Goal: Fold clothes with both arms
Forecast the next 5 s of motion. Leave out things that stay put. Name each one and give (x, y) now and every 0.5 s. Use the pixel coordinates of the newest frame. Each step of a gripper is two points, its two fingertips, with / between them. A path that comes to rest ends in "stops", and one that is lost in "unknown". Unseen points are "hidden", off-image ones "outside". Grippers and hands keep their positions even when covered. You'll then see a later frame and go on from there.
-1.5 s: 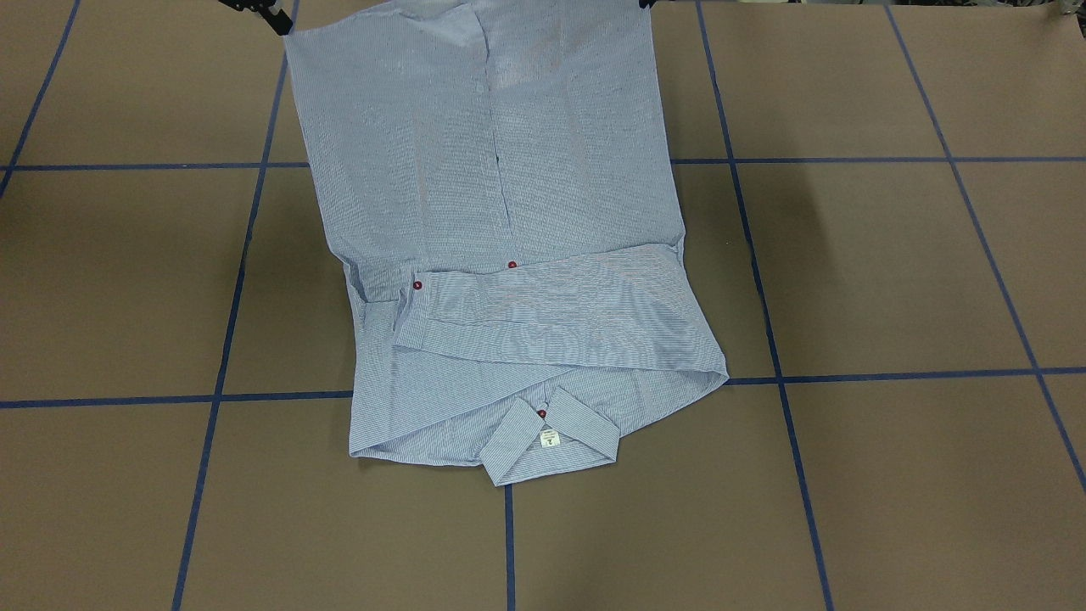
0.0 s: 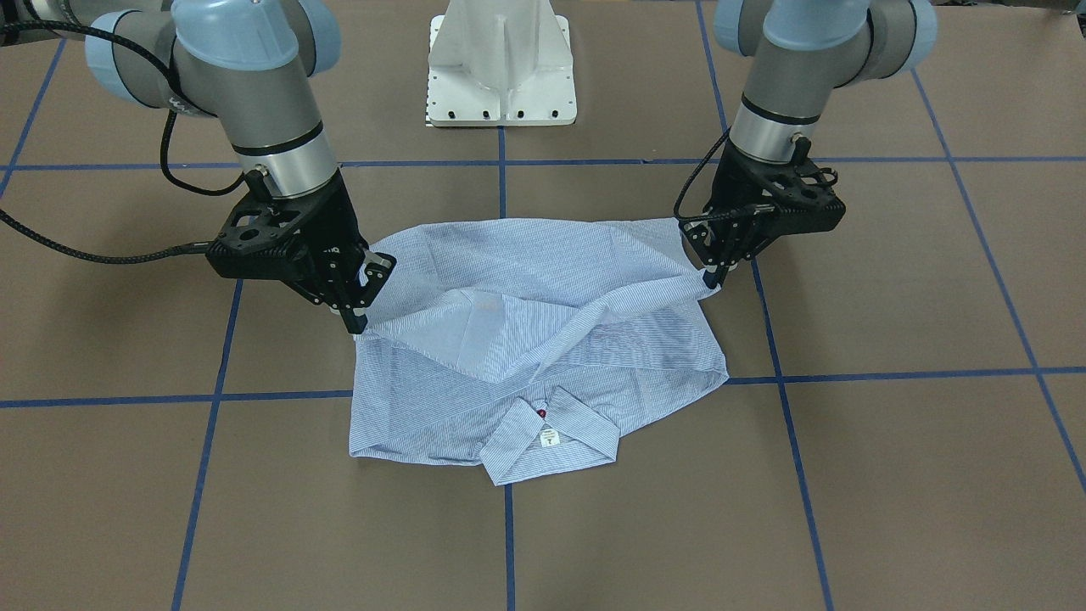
light blue striped shirt: (535, 343) (535, 346) (535, 350) (533, 353) (531, 356) (529, 358) (529, 358) (529, 358) (529, 358) (534, 359) (553, 363)
robot's left gripper: (711, 285)/(711, 285) (726, 296)/(725, 296) (730, 306)/(729, 306) (730, 353)/(730, 353) (729, 371)/(729, 371) (740, 354)/(703, 349) (738, 278)/(684, 263) (699, 241)/(653, 227) (677, 236)/(651, 229) (668, 232)/(664, 231) (701, 250)/(701, 250)
robot's right gripper: (359, 330)/(359, 330) (338, 350)/(338, 350) (340, 361)/(340, 361) (362, 395)/(362, 395) (347, 408)/(347, 408) (357, 407)/(337, 407) (354, 387)/(287, 386) (352, 384)/(282, 383) (353, 383)/(283, 383) (356, 379)/(287, 379) (364, 372)/(295, 373)

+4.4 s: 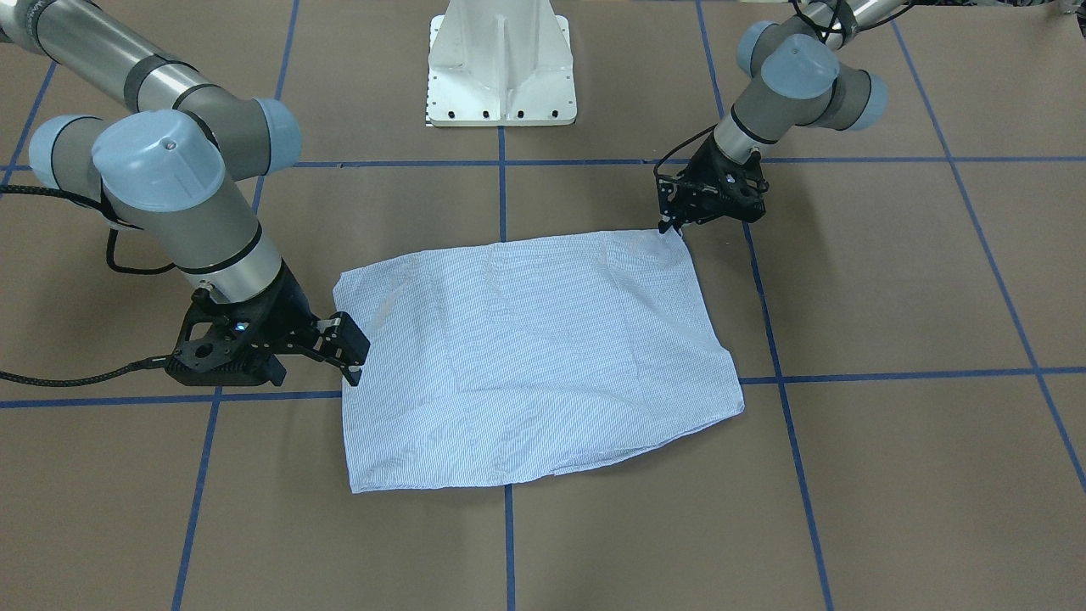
light blue striped shirt: (529, 358) (549, 362) (568, 375) (587, 402) (605, 429) stops
robot's left gripper: (669, 234)/(659, 231) (690, 242)/(689, 241) (760, 321)/(760, 321) (809, 462)/(809, 462) (796, 547)/(794, 547) (846, 523)/(790, 510) (848, 448)/(777, 430) (843, 431)/(774, 415) stops
robot's right gripper: (355, 381)/(285, 381) (362, 373)/(292, 375) (372, 367)/(304, 368) (379, 362)/(310, 364) (399, 350)/(332, 352) (453, 334)/(391, 327) (492, 312)/(442, 291) (493, 316)/(456, 293) (495, 318)/(463, 296) stops

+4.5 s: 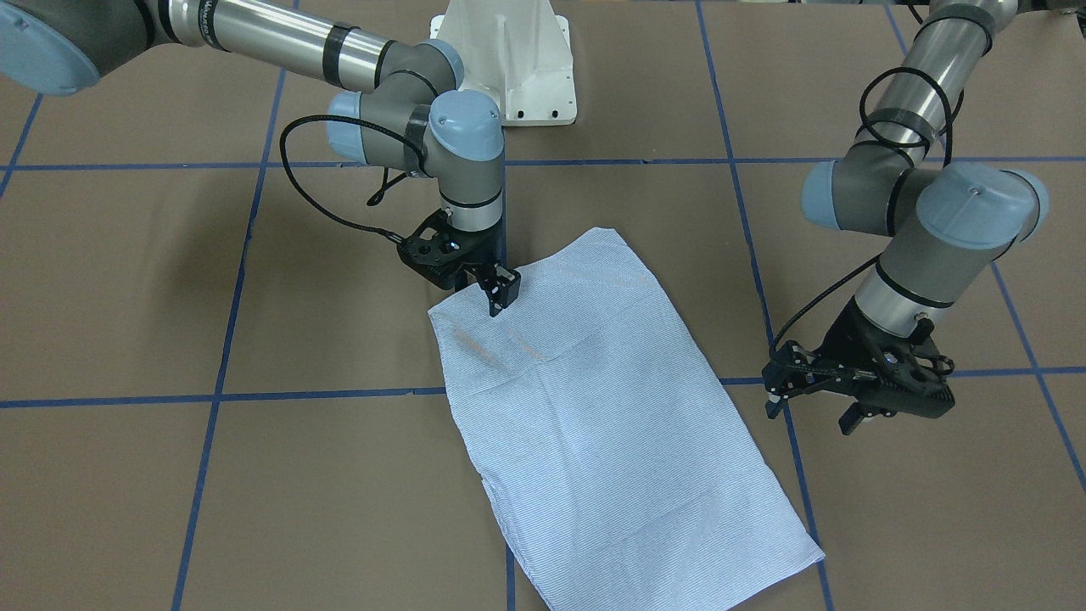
light blue striped shirt: (608, 433) (608, 433) (608, 433) (602, 427) (592, 415) (582, 404) (581, 403) (580, 402) (558, 351) (532, 291) (517, 266)
robot's left gripper: (839, 429)/(770, 414) (839, 428)/(771, 413) (839, 428)/(771, 413) (798, 407)/(734, 392) (696, 293)/(643, 275) (643, 215)/(596, 207) (629, 200)/(590, 201) (617, 204)/(608, 205) (604, 186)/(604, 186) (597, 120)/(596, 120) (597, 94)/(596, 94)
robot's right gripper: (494, 314)/(462, 292) (493, 318)/(466, 299) (487, 309)/(485, 308) (480, 294)/(479, 293) (485, 250)/(483, 249) (487, 243)/(486, 242) (487, 243)/(486, 242) (483, 244)/(482, 243) (466, 212)/(465, 211) (458, 124)/(456, 123) (442, 122)/(441, 121)

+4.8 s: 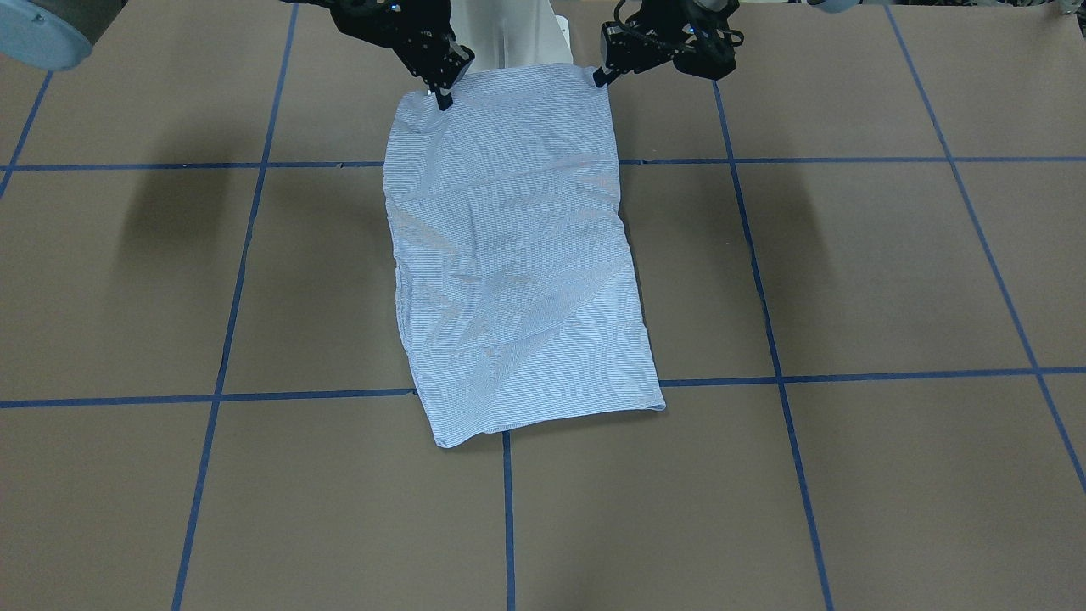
light blue striped shirt: (516, 255) (519, 283) (522, 311) (525, 336) (527, 350) (528, 357) stops
robot's left gripper: (598, 86)/(597, 86) (590, 137)/(590, 137) (607, 224)/(606, 224) (626, 299)/(625, 299) (630, 345)/(629, 345) (637, 364)/(635, 365) (684, 367)/(644, 367) (776, 324)/(709, 309) (940, 302)/(862, 278) outside/(1059, 225) outside
robot's right gripper: (445, 110)/(444, 110) (446, 155)/(444, 154) (449, 221)/(447, 220) (475, 328)/(473, 328) (476, 378)/(474, 377) (486, 405)/(481, 404) (500, 421)/(451, 405) (442, 411)/(368, 396) (182, 367)/(92, 374) outside outside

